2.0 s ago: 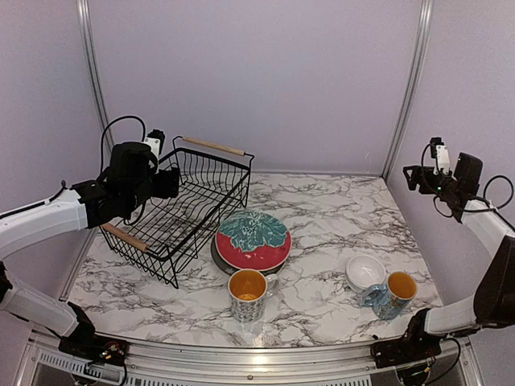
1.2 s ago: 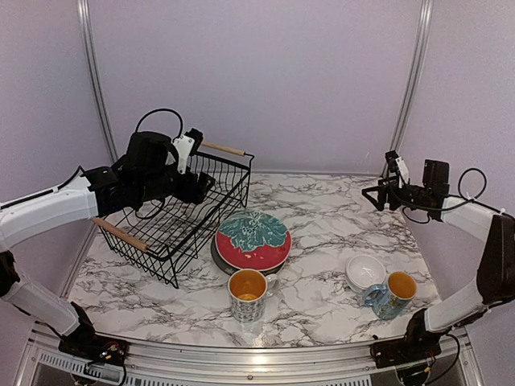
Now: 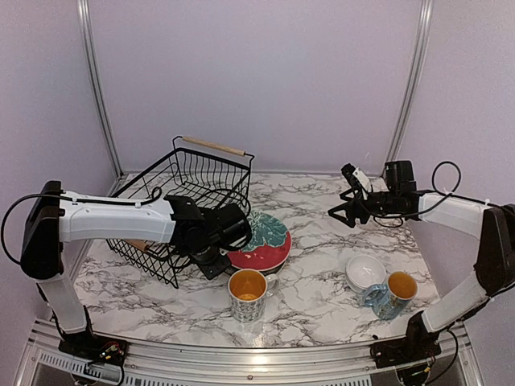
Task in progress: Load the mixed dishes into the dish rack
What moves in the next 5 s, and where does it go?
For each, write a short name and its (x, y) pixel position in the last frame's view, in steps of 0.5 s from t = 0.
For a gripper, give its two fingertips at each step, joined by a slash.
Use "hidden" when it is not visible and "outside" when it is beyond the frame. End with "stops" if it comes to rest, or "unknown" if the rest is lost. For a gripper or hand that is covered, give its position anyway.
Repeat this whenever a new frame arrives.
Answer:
red plate with teal flower: (253, 240) (253, 240) (255, 241) (266, 242) (290, 236) (324, 225) (329, 224) stops
grey reindeer plate: (248, 249) (248, 248) (251, 248) (261, 249) (285, 243) (320, 232) stops
robot's left gripper: (212, 261)/(214, 264) (208, 258)/(208, 258) (205, 251)/(205, 252) (215, 256)/(215, 256) (244, 259)/(244, 259) (285, 237)/(285, 237) (275, 224)/(282, 232) (175, 176)/(198, 204) (152, 221)/(168, 252) (170, 226)/(179, 248) (196, 225)/(206, 245)
robot's right gripper: (329, 213)/(340, 197) (329, 213)/(341, 198) (331, 214)/(342, 198) (333, 211)/(345, 196) (336, 210)/(349, 195) (345, 203)/(358, 191) stops

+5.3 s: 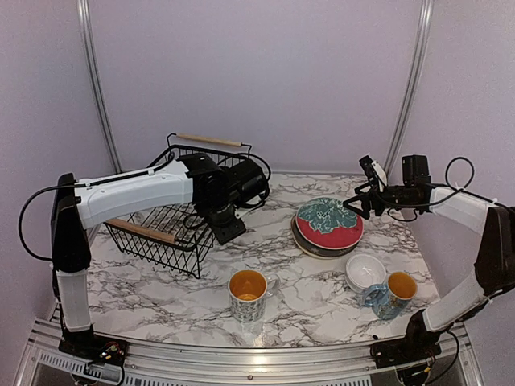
black wire dish rack: (183, 206) (183, 206) (183, 206) (183, 206) (184, 207) (186, 209) (189, 210) stops
robot's left gripper: (218, 217)/(230, 237) (206, 177)/(231, 200) (131, 176)/(163, 180) (134, 194)/(161, 194) (174, 207)/(197, 219) (183, 222)/(203, 237) (212, 219)/(229, 235) (210, 205)/(229, 225) (202, 226)/(218, 247) (195, 241)/(209, 262) (213, 236)/(222, 251)

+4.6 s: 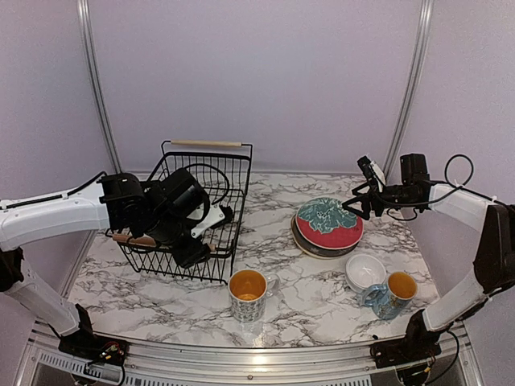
black wire dish rack: (192, 212) (193, 209) (193, 207) (193, 207) (193, 207) (194, 211) (215, 208) (229, 208) stops
robot's left gripper: (196, 240)/(207, 259) (228, 233)/(237, 248) (262, 228)/(270, 242) (234, 211)/(250, 232) (215, 233)/(221, 245) (238, 232)/(240, 238) (253, 234)/(254, 240) (263, 233)/(264, 246) (259, 184)/(275, 226) (189, 223)/(220, 244) (135, 214)/(163, 213)
robot's right gripper: (343, 206)/(353, 193) (343, 207)/(353, 193) (343, 207)/(353, 193) (342, 210)/(351, 198) (340, 212)/(349, 199) (340, 212)/(349, 199) (339, 213)/(349, 201) (339, 214)/(348, 202) (347, 198)/(357, 184) (372, 197)/(388, 173) (353, 206)/(360, 187)

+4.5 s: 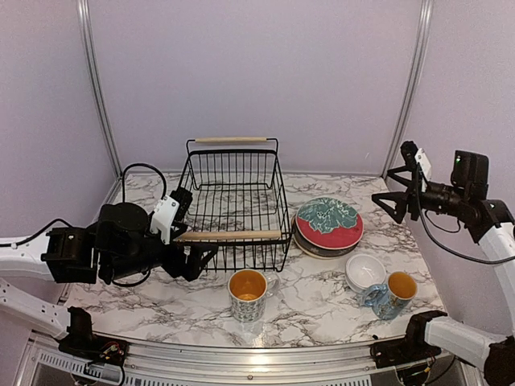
robot's left gripper: (186, 227)/(217, 248) (136, 217)/(162, 216) (223, 219)/(249, 232) (193, 226)/(220, 234) (174, 219)/(198, 223) (185, 212)/(206, 217) (182, 242)/(197, 247) (211, 231)/(228, 238) (233, 201)/(255, 208) (228, 186)/(250, 190) (231, 187)/(253, 190)
robot's right gripper: (372, 198)/(387, 174) (350, 207)/(356, 187) (305, 258)/(294, 230) (298, 261)/(285, 234) (296, 253)/(288, 224) (291, 244)/(284, 218) (266, 288)/(256, 268) (314, 195)/(314, 181) (349, 190)/(358, 186) (347, 207)/(357, 204) (349, 218)/(355, 216)

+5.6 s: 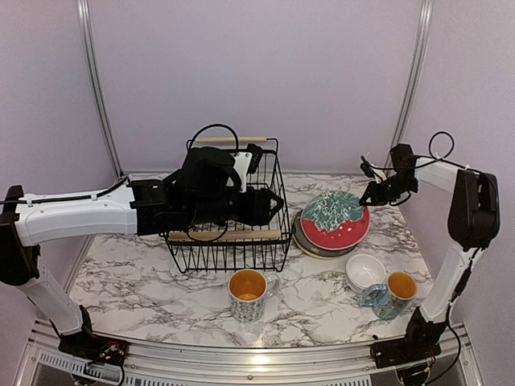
red plate with teal flower: (335, 220) (339, 217) (339, 216) (337, 216) (333, 217) (332, 218) (333, 236) (329, 236) (335, 229) stops
robot's left gripper: (261, 199)/(282, 203) (303, 185)/(323, 192) (316, 183)/(335, 192) (313, 181)/(326, 190) (311, 184)/(323, 194) (321, 191)/(323, 193) (323, 209)/(324, 210) (321, 211)/(322, 212) (328, 201)/(328, 203) stops
robot's right gripper: (361, 203)/(362, 203) (363, 194)/(364, 194) (362, 190)/(363, 189) (360, 188)/(360, 188) (355, 189)/(355, 188) (351, 187)/(351, 187) (353, 206)/(354, 195) (354, 218)/(355, 208) (346, 217)/(346, 212) (350, 212)/(350, 205) (350, 212)/(350, 207)

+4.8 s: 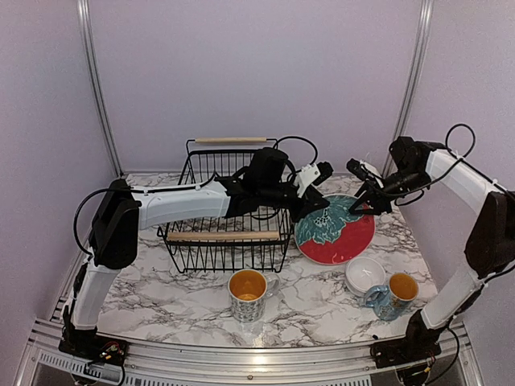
black wire dish rack: (229, 208) (229, 208) (229, 208) (229, 208) (229, 208) (226, 210) (221, 212) (216, 215) (212, 216) stops
red plate with teal flower: (335, 229) (335, 226) (336, 216) (340, 181) (348, 166) (349, 170) (342, 167) (335, 164) (313, 147) (278, 123) (248, 140)
robot's left gripper: (327, 203)/(327, 204) (324, 203)/(325, 204) (313, 151)/(326, 168) (182, 139)/(210, 142) (173, 171)/(189, 169) (174, 182)/(186, 180) (181, 191)/(181, 191) (163, 202)/(164, 202) (152, 210)/(155, 209) (133, 192)/(148, 184) (114, 199)/(130, 192)
robot's right gripper: (350, 212)/(350, 206) (348, 210)/(348, 208) (350, 197)/(351, 195) (357, 162)/(359, 162) (365, 154)/(366, 153) (369, 162)/(371, 162) (370, 166)/(372, 165) (364, 163)/(366, 162) (328, 128)/(330, 127) (295, 110)/(297, 109) (259, 129)/(261, 128)

